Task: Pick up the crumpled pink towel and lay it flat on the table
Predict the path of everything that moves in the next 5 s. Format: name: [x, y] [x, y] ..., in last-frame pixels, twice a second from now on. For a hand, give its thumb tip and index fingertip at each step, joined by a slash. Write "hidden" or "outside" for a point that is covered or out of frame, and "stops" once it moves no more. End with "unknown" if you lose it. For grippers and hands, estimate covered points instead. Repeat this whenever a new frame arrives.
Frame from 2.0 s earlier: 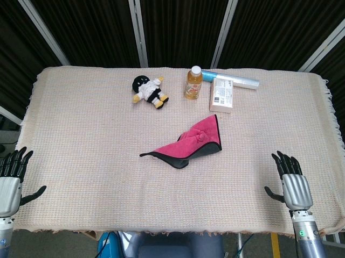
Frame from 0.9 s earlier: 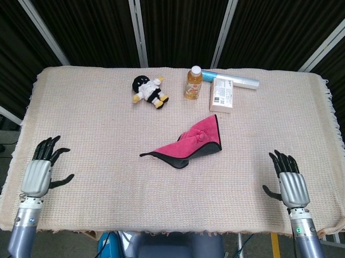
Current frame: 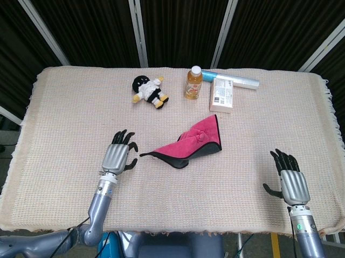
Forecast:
pink towel with black trim: [193, 144] [193, 144] [193, 144] [195, 145] [200, 141] [207, 136] [214, 135] [217, 134] stops
left robot hand: [136, 159]/[137, 151] [142, 159]/[142, 153] [144, 156]/[144, 154] [148, 143]/[149, 141] [180, 123]/[181, 121] [217, 112]/[219, 108] [227, 110]/[228, 106] [235, 110]/[237, 106] [244, 113]/[246, 108] [245, 115]/[248, 110] [244, 111]/[247, 106]
right robot hand: [264, 184]/[271, 152] [264, 183]/[272, 150] [264, 183]/[271, 150] [260, 182]/[267, 149] [248, 173]/[256, 140] [239, 168]/[247, 138] [228, 170]/[234, 146] [221, 169]/[227, 148] [219, 166]/[226, 147] [217, 165]/[225, 149] [216, 165]/[225, 149]

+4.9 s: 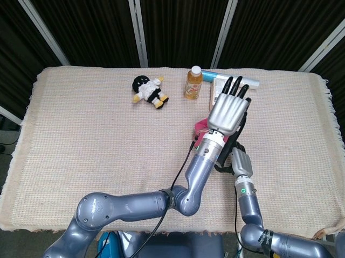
pink towel with black trim: [219, 134] [221, 134] [219, 135] [214, 135] [209, 133] [207, 128] [208, 126] [209, 127] [204, 129] [196, 124] [194, 106]
left robot hand: [246, 112]/[248, 107] [239, 106]/[241, 102] [230, 102]/[232, 98] [218, 100]/[219, 97] [204, 98]/[205, 95] [190, 97]/[191, 94] [182, 100]/[183, 97] [179, 98]/[180, 95] [176, 99]/[177, 96] [168, 95]/[169, 92] [159, 81]/[160, 78]
right robot hand: [215, 165]/[224, 149] [220, 163]/[226, 148] [223, 161]/[228, 149] [225, 160]/[229, 150] [226, 157]/[230, 149] [231, 150]/[235, 141] [241, 143]/[245, 132] [250, 139]/[254, 130] [249, 130]/[252, 121] [236, 115]/[237, 106] [225, 95]/[227, 85]

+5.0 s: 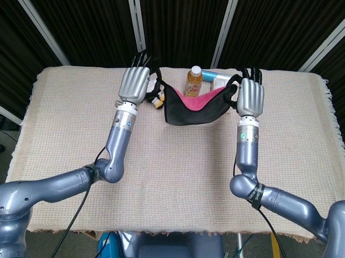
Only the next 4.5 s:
pink towel with black trim: [194, 106] [197, 113] [195, 132] [195, 138] [195, 143] [195, 147] [196, 153] stops
left robot hand: [159, 81]/[160, 78] [158, 93]/[158, 90] [147, 132]/[148, 130] [144, 148]/[145, 146] [144, 161]/[145, 159] [144, 171]/[145, 167] [146, 184]/[148, 174] [134, 188]/[140, 165] [99, 179]/[99, 149] [49, 188]/[39, 154]
right robot hand: [225, 95]/[227, 85] [226, 109]/[227, 102] [227, 140]/[229, 132] [230, 155]/[231, 148] [230, 166]/[231, 160] [229, 174]/[230, 165] [231, 181]/[232, 158] [237, 184]/[240, 158] [261, 177]/[265, 148] [275, 179]/[281, 149]

